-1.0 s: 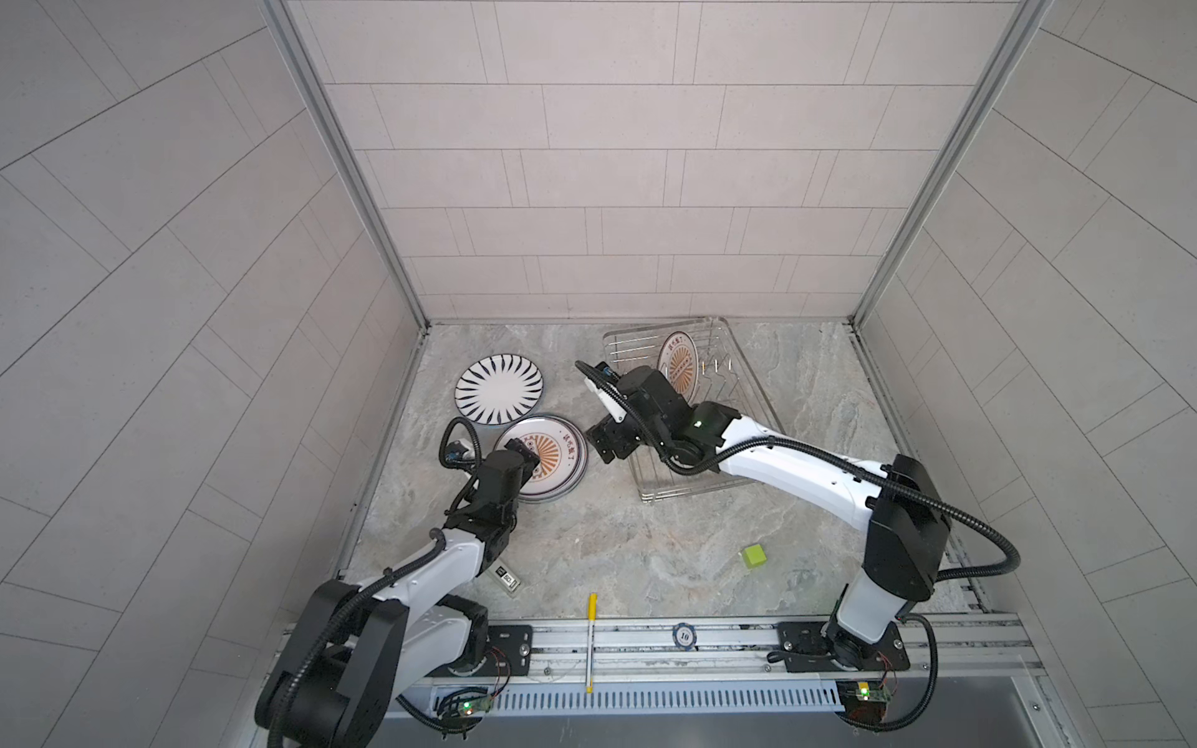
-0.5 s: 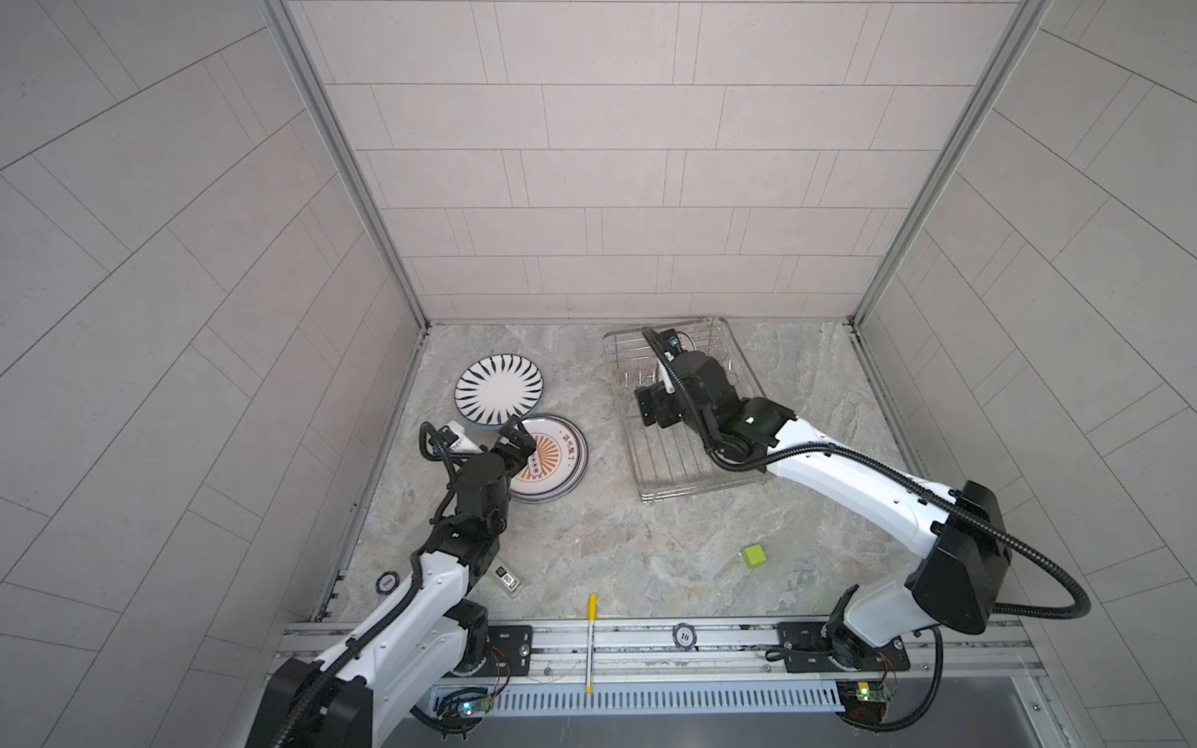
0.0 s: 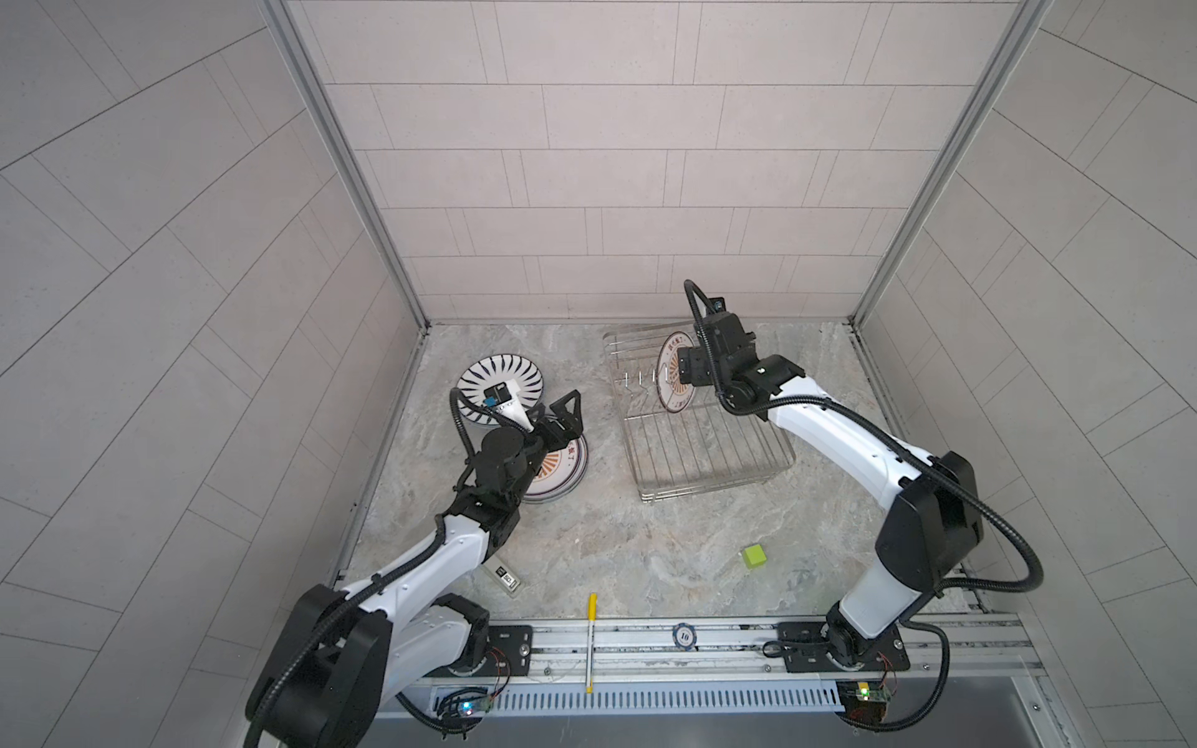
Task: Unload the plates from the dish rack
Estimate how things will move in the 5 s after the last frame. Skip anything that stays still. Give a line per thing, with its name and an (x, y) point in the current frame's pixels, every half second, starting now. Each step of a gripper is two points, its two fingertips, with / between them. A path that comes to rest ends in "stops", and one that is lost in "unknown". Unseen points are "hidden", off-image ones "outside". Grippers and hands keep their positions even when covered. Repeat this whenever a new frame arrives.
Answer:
white plate with orange sunburst: (675, 372) (673, 372) (673, 372) (685, 364) (699, 357) (708, 357) (686, 372) (664, 387) (648, 399) (643, 402) (637, 407)
left gripper: (576, 391)/(580, 421) (602, 395)/(602, 415) (608, 387)/(606, 410) (603, 387)/(602, 407) (601, 388)/(600, 407) (603, 393)/(601, 410) (607, 402)/(607, 415) (611, 411)/(612, 420) (612, 416)/(614, 421) (606, 414)/(607, 421) (599, 418)/(601, 426)
right gripper: (679, 352)/(681, 381) (673, 355)/(681, 376) (673, 357)/(683, 376) (684, 357)/(693, 367) (697, 357)/(706, 361) (709, 359)/(716, 363) (699, 368)/(705, 374) (689, 378)/(693, 384) (678, 385)/(684, 392) (674, 387)/(680, 394) (662, 398)/(668, 406)

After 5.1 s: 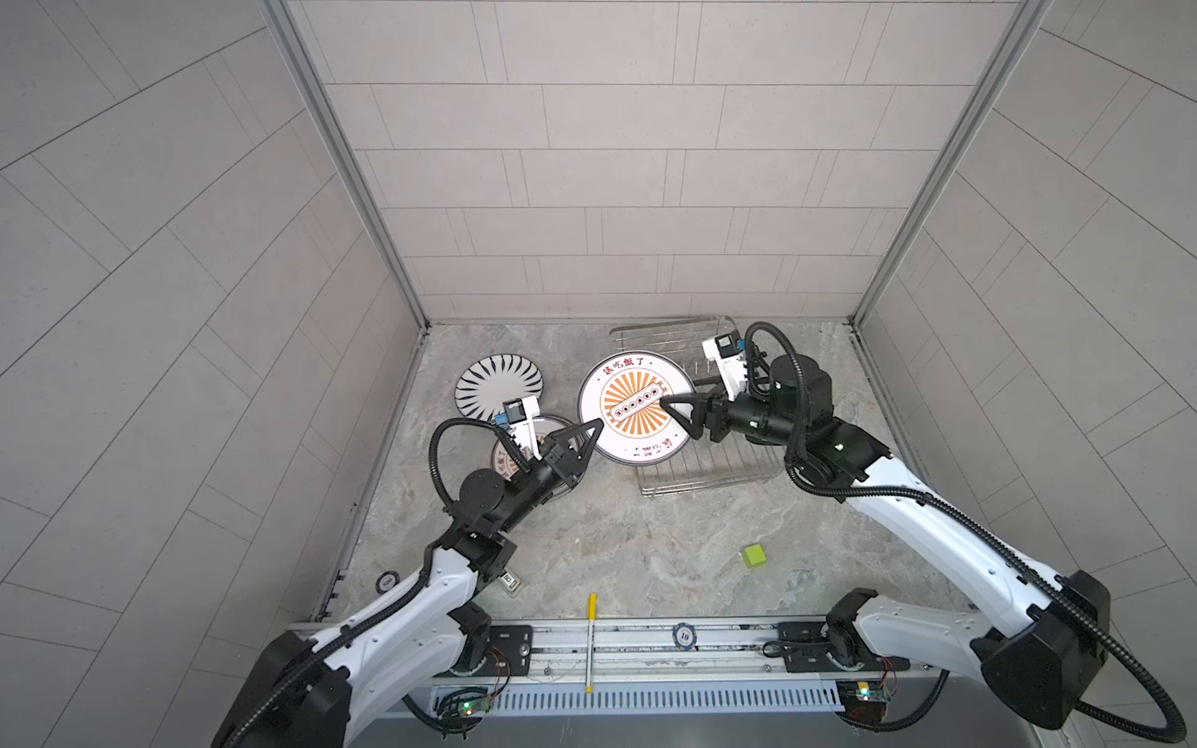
white plate with orange sunburst: (636, 408) (578, 400) (529, 426) (527, 439) (533, 447) stops
left gripper: (598, 419)/(600, 426) (548, 424)/(552, 432) (511, 453)/(516, 460) (510, 462)/(517, 467) (517, 462)/(524, 468) (518, 463)/(527, 470) (518, 447)/(541, 464) (481, 423)/(507, 447) (380, 471)/(398, 490) (414, 464)/(434, 478) (447, 428)/(490, 433)
right gripper: (660, 400)/(666, 408) (645, 411)/(664, 447) (602, 424)/(623, 458) (595, 439)/(616, 471) (598, 440)/(618, 472) (608, 445)/(629, 477) (623, 445)/(643, 479) (698, 408)/(707, 443) (816, 417)/(905, 432) (805, 430)/(884, 444) (785, 427)/(860, 436)

